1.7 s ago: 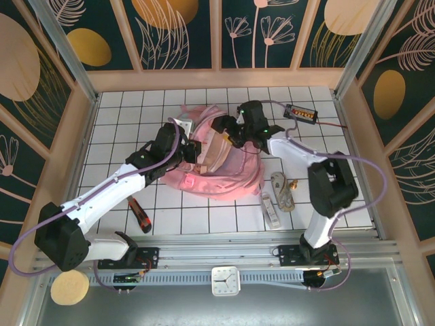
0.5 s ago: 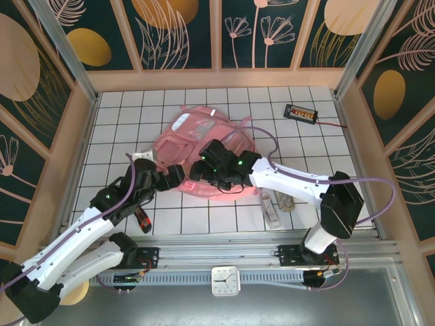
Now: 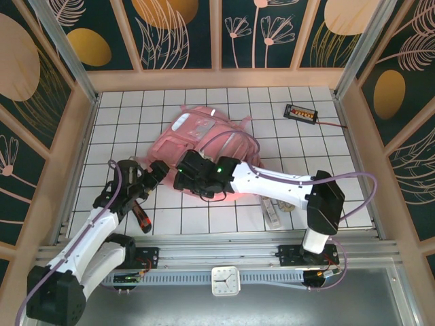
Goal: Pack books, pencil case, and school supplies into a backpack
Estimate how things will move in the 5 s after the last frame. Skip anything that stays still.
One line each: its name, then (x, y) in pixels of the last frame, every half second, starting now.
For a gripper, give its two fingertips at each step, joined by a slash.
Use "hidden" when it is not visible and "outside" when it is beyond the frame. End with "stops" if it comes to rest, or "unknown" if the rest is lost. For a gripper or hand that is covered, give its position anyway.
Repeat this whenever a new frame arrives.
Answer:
robot's left gripper: (153, 182)/(166, 166) (163, 173)/(170, 160) (168, 177)/(174, 163) (171, 171)/(177, 158) (175, 159)/(179, 150) (179, 155)/(180, 155) (179, 154)/(179, 153) stops
robot's right gripper: (179, 183)/(198, 187) (187, 188)/(202, 191) (191, 190)/(204, 193) (199, 189)/(210, 193) (206, 191)/(217, 195) (205, 190)/(218, 195) (187, 174)/(199, 179) (187, 174)/(198, 179) (187, 174)/(197, 178) (193, 176)/(194, 177) (198, 175)/(199, 176)

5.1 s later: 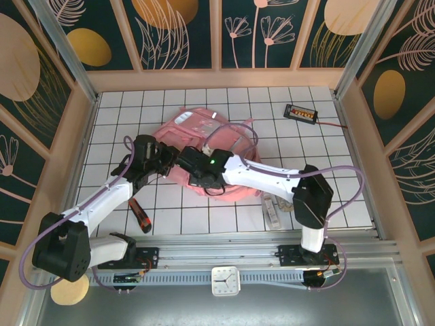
pink backpack: (206, 154) (205, 154) (204, 155) (204, 155) (196, 159) (191, 160) (190, 161) (190, 162) (188, 163) stops
robot's left gripper: (178, 152)/(178, 151) (174, 153)/(174, 153) (171, 154)/(171, 154) (167, 150)/(181, 152) (180, 171)/(189, 184) (189, 177)/(192, 182) (186, 180)/(186, 180) (188, 181)/(188, 182) (190, 181)/(190, 182) (186, 181)/(186, 182) (183, 185)/(183, 185)
robot's right gripper: (202, 178)/(203, 178) (226, 185)/(226, 185) (243, 173)/(244, 173) (226, 170)/(226, 170) (208, 178)/(209, 178) (201, 178)/(202, 178) (208, 184)/(209, 184) (196, 183)/(204, 182) (199, 184)/(203, 184) (223, 183)/(223, 183) (207, 177)/(218, 175)

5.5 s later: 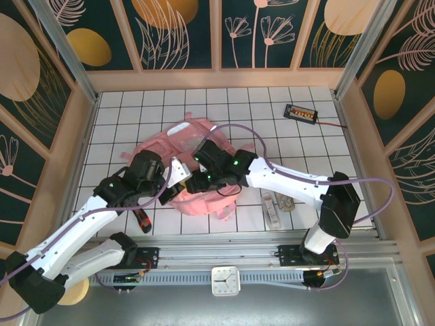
pink backpack: (187, 166) (187, 165) (188, 165) (192, 164) (192, 166) (187, 169) (187, 171) (182, 174) (174, 184) stops
robot's left gripper: (184, 183)/(184, 183) (184, 179)/(185, 180) (182, 179)/(182, 179) (172, 171)/(181, 185) (177, 158)/(192, 182) (192, 159)/(203, 175) (196, 168)/(197, 168) (193, 171)/(193, 172) (181, 184)/(181, 185) (180, 169)/(191, 195) (199, 179)/(207, 205)
robot's right gripper: (189, 186)/(200, 183) (194, 181)/(195, 181) (219, 177)/(219, 177) (239, 163)/(240, 163) (217, 166)/(218, 166) (208, 168)/(208, 168) (218, 168)/(218, 168) (226, 163)/(227, 163) (243, 134)/(244, 134) (227, 164)/(235, 151) (220, 180)/(222, 166)

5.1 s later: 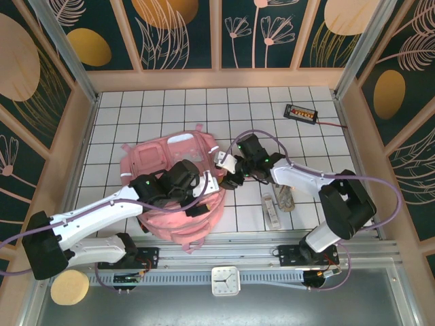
robot's left gripper: (199, 178)/(207, 203) (196, 177)/(205, 197) (195, 178)/(205, 199) (198, 189)/(200, 194) (194, 191)/(195, 192) (191, 188)/(191, 190) (177, 158)/(199, 178) (161, 156)/(184, 160) (142, 165)/(164, 161) (135, 196)/(156, 182) (146, 203)/(152, 198)
robot's right gripper: (218, 181)/(220, 167) (215, 185)/(216, 175) (215, 183)/(215, 183) (219, 183)/(219, 183) (216, 168)/(216, 168) (206, 156)/(206, 156) (216, 136)/(224, 127) (209, 176)/(211, 160) (202, 179)/(202, 162) (200, 184)/(199, 167) (200, 183)/(200, 167)

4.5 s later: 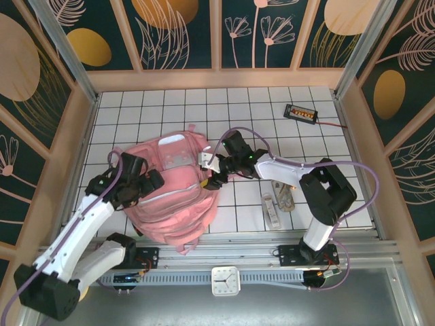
pink backpack: (168, 188) (168, 188) (178, 176) (184, 166) (184, 165) (184, 167) (184, 169) (184, 171) (194, 165) (204, 159) (212, 158)
robot's left gripper: (135, 195)/(157, 181) (145, 204)/(152, 197) (151, 171)/(153, 170) (156, 152)/(157, 151) (156, 153)/(157, 152) (155, 156)/(156, 155) (153, 155)/(154, 154) (157, 162)/(158, 161) (176, 150)/(177, 149) (186, 148)/(193, 142) (180, 140)/(194, 128)
robot's right gripper: (200, 184)/(199, 167) (200, 183)/(199, 168) (209, 175)/(210, 158) (210, 173)/(211, 158) (215, 170)/(218, 156) (207, 175)/(208, 164) (208, 175)/(208, 175) (208, 184)/(208, 183) (203, 170)/(203, 170) (199, 168)/(199, 168) (210, 176)/(210, 176)

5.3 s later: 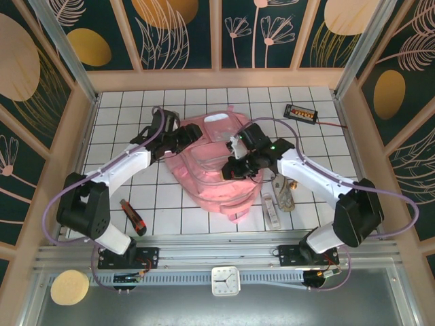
pink backpack: (215, 163) (220, 164) (224, 164) (228, 168) (232, 172) (236, 159) stops
slim clear plastic case: (271, 211) (272, 211) (273, 214) (274, 217) stops
robot's left gripper: (190, 140)/(200, 132) (204, 155)/(210, 152) (211, 161)/(212, 161) (219, 157)/(219, 157) (199, 142)/(210, 137) (171, 155)/(190, 150) (176, 161)/(196, 161) (189, 160)/(207, 166) (195, 167)/(208, 174) (207, 167)/(207, 168) (195, 159)/(195, 159)
robot's right gripper: (222, 176)/(222, 176) (228, 177)/(228, 177) (228, 179)/(228, 179) (205, 200)/(206, 200) (207, 190)/(207, 190) (199, 173)/(209, 173) (222, 163)/(232, 156) (228, 163)/(235, 154) (227, 171)/(234, 161) (232, 165)/(234, 164) (233, 160)/(234, 159)

